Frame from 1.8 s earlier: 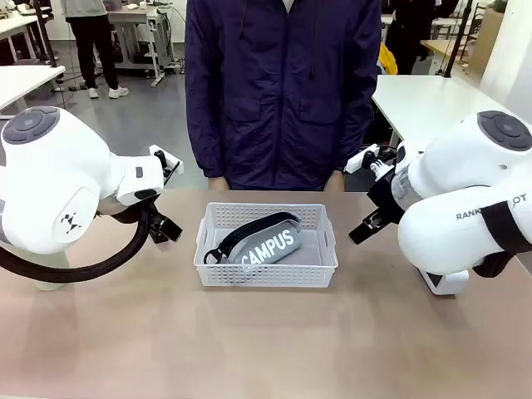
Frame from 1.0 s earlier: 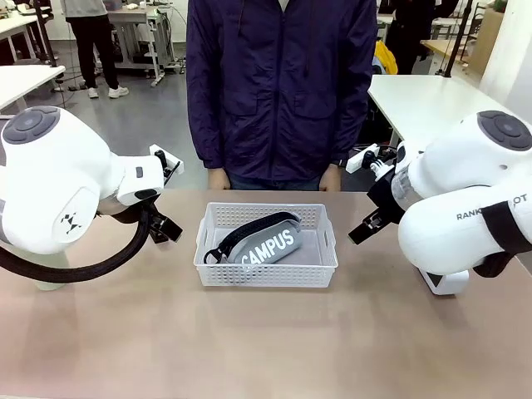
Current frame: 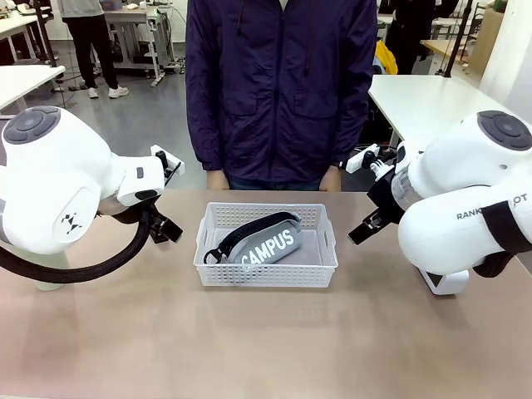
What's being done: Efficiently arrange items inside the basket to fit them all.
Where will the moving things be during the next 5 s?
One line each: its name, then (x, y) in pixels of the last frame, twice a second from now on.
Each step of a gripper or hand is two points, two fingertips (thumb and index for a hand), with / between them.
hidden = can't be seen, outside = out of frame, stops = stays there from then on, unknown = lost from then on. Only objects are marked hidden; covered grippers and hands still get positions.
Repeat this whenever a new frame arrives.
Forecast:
gray CAMPUS pencil case: (258, 241) (258, 241) (258, 241) (258, 241) (275, 227) (301, 234) (305, 238) stops
hand on the left: (229, 195)/(223, 204) (229, 195)/(223, 204) (235, 174)/(234, 187) (245, 207)/(223, 224) (275, 214)/(249, 241) (310, 226)/(292, 255) (317, 239)/(301, 264) (280, 227)/(268, 245) (235, 209)/(227, 222) (207, 199)/(202, 208) (208, 198)/(202, 207)
hand on the right: (319, 193)/(323, 202) (319, 192)/(323, 201) (312, 174)/(313, 184) (289, 192)/(291, 206) (279, 187)/(289, 205) (294, 187)/(307, 206) (298, 198)/(312, 217) (297, 197)/(309, 213) (296, 194)/(304, 206) stops
robot's left gripper: (177, 238)/(148, 220) (188, 216)/(166, 201) outside outside outside stops
robot's right gripper: (379, 219)/(352, 238) (401, 188)/(371, 195) outside outside outside outside outside (498, 218)/(461, 210) (472, 227)/(430, 225) (475, 232)/(432, 230) (465, 254)/(424, 250)

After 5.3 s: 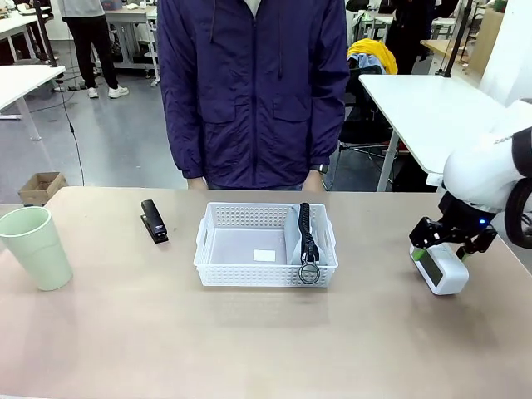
white digital clock: (439, 263) (439, 263) (439, 263) (438, 263) (437, 263) (460, 253) (482, 243) (477, 226) (358, 186) (265, 198) (244, 231)
hand on the left: (209, 198)/(203, 207) (224, 197)/(218, 206) (237, 198)/(231, 207) (240, 197)/(234, 206) (238, 196)/(232, 205) stops
hand on the right: (301, 195)/(306, 204) (315, 196)/(320, 205) (328, 195)/(333, 204) (329, 196)/(334, 205) (327, 196)/(332, 205) (325, 196)/(330, 205) stops
robot's right gripper: (455, 263)/(416, 258) (451, 269)/(412, 264) (442, 272)/(417, 269) (447, 275)/(424, 274) (446, 275)/(424, 274) (483, 253)/(460, 251) (517, 246)/(493, 245) (511, 249)/(486, 248) (364, 192)/(346, 200) (265, 200)/(252, 210) (256, 238)/(244, 247)

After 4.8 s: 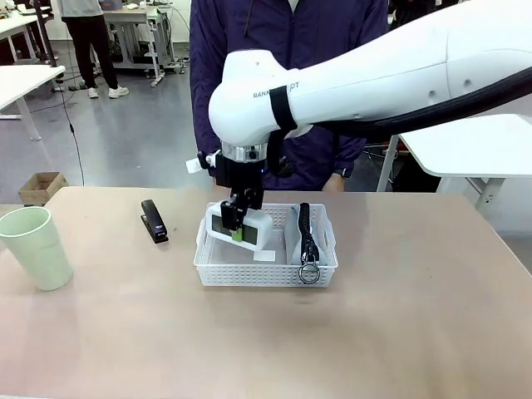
white digital clock: (239, 226) (251, 239) (249, 234) (249, 234) (251, 237) (252, 239) (252, 239) (252, 239) (251, 245) (249, 255) (248, 261)
hand on the left: (234, 197)/(229, 206) (235, 197)/(229, 206) (235, 197)/(229, 206) (235, 197)/(229, 206) (235, 197)/(229, 206) (237, 194)/(232, 203) (242, 187)/(238, 197) (247, 179)/(244, 190) (245, 194)/(243, 209) (239, 225)/(237, 246) (239, 225)/(234, 240)
hand on the right: (322, 196)/(327, 205) (322, 197)/(327, 206) (322, 197)/(327, 206) (322, 197)/(327, 206) (322, 197)/(327, 206) (321, 193)/(325, 202) (317, 184)/(320, 193) (313, 175)/(315, 184) (295, 191)/(296, 203) (268, 224)/(267, 241) (261, 222)/(259, 240)
robot's right gripper: (249, 230)/(237, 239) (262, 244)/(251, 253) (259, 233)/(248, 242) (256, 238)/(247, 247) (262, 238)/(248, 251) (264, 235)/(248, 250) (263, 194)/(246, 210) (351, 150)/(336, 152) (499, 201)/(518, 181) (497, 230)/(517, 202) (508, 221)/(530, 194)

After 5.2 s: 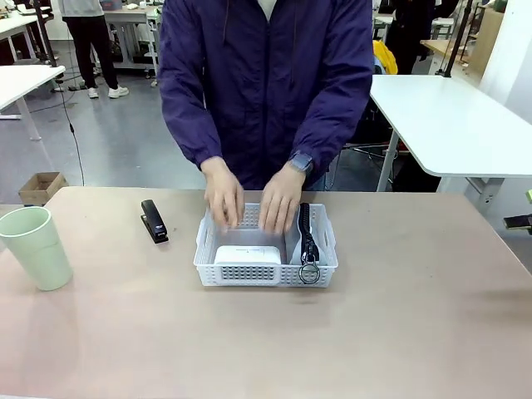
hand on the left: (241, 218)/(234, 227) (220, 184)/(214, 190) (207, 200)/(201, 209) (205, 200)/(199, 209) (213, 198)/(207, 207) (221, 195)/(215, 205) (226, 194)/(220, 203) (230, 194)/(224, 203) stops
hand on the right: (263, 212)/(261, 229) (303, 180)/(308, 189) (307, 196)/(312, 205) (305, 195)/(310, 204) (308, 195)/(313, 204) (311, 195)/(316, 204) (314, 195)/(319, 204) (318, 195)/(323, 204) stops
robot's left gripper: outside outside outside outside (11, 146)/(12, 167) (131, 222)/(113, 220) (124, 220)/(107, 219) (168, 185)/(132, 183) (150, 197)/(108, 196) (153, 196)/(111, 195) (176, 200)/(138, 207)

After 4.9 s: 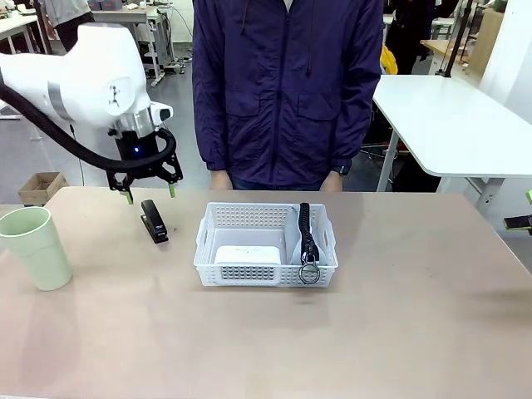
black stapler: (154, 221) (154, 221) (154, 221) (154, 221) (154, 221) (156, 222) (154, 219) (147, 207) (145, 209) (143, 211) (177, 209)
robot's left gripper: (173, 196)/(135, 202) (169, 216)/(132, 225) (168, 220)/(135, 231) (170, 220)/(137, 232) (161, 227)/(149, 231) (157, 225)/(156, 226) (163, 223)/(149, 228) (154, 200)/(139, 203) (117, 220)/(101, 218) (125, 215)/(109, 213) (205, 206)/(192, 199)

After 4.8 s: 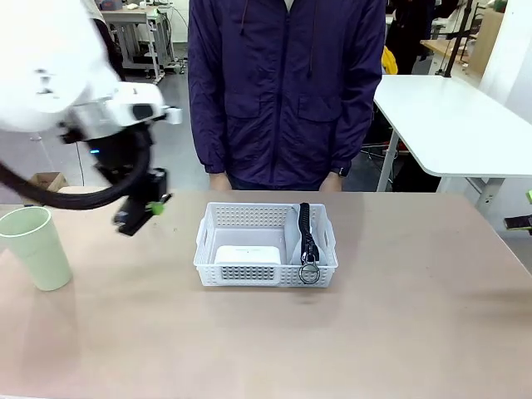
black stapler: (141, 212) (229, 206) (254, 209) (255, 214) (254, 227) (253, 238) stops
hand on the left: (232, 196)/(226, 205) (233, 196)/(227, 205) (233, 196)/(227, 205) (233, 196)/(228, 205) (233, 195)/(227, 204) (232, 194)/(226, 203) (231, 194)/(226, 203) (231, 194)/(225, 203) (228, 194)/(222, 203) (231, 181)/(227, 191) (242, 210)/(243, 225)
hand on the right: (318, 195)/(323, 204) (320, 195)/(325, 204) (320, 195)/(325, 204) (321, 195)/(326, 204) (321, 194)/(326, 203) (322, 194)/(327, 203) (321, 194)/(326, 203) (321, 194)/(326, 203) (321, 194)/(326, 203) (308, 183)/(312, 193) (273, 209)/(272, 221)
robot's left gripper: (160, 211)/(146, 207) (247, 207)/(236, 199) (266, 215)/(257, 206) (265, 219)/(257, 209) (269, 234)/(262, 224) (263, 252)/(257, 242) (266, 252)/(251, 230) (267, 250)/(252, 229) (270, 240)/(253, 219) (267, 200)/(245, 181) (196, 196)/(175, 184)

